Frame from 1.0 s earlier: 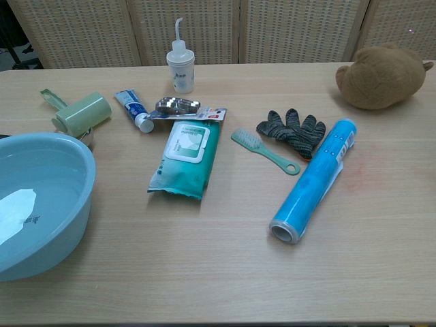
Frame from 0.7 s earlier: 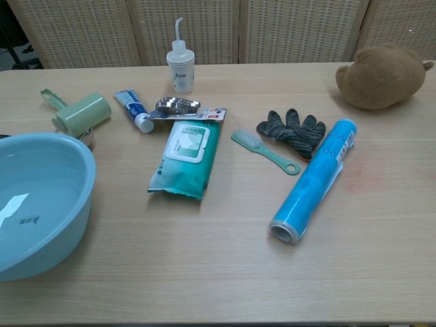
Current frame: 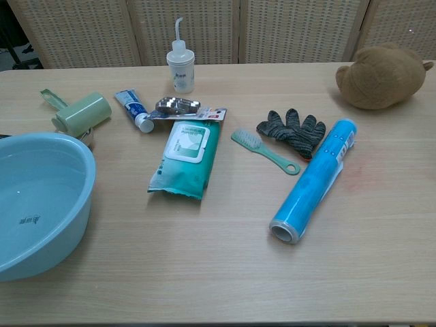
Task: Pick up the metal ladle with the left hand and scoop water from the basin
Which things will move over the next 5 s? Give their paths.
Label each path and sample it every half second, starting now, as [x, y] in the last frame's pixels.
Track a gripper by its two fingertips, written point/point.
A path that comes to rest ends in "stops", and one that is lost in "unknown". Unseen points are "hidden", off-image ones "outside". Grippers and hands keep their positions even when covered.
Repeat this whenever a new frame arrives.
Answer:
metal ladle: [52, 142] [52, 142] [52, 142] [52, 142] [53, 141] [54, 130] [43, 120] [19, 134] [12, 175] [19, 206] [38, 193]
black robot gripper: outside outside [3, 127]/[0, 134] [20, 132]/[2, 138] [20, 133]/[7, 136] [14, 114]/[7, 117] [8, 91]/[2, 95] outside outside [1, 148]/[0, 151] [23, 136]/[13, 140]

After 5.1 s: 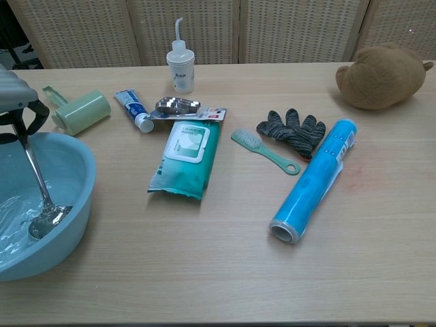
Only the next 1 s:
metal ladle: [42, 189] [36, 170] [19, 169]
black robot gripper: [29, 133]/[16, 138] [20, 99]/[7, 106] outside

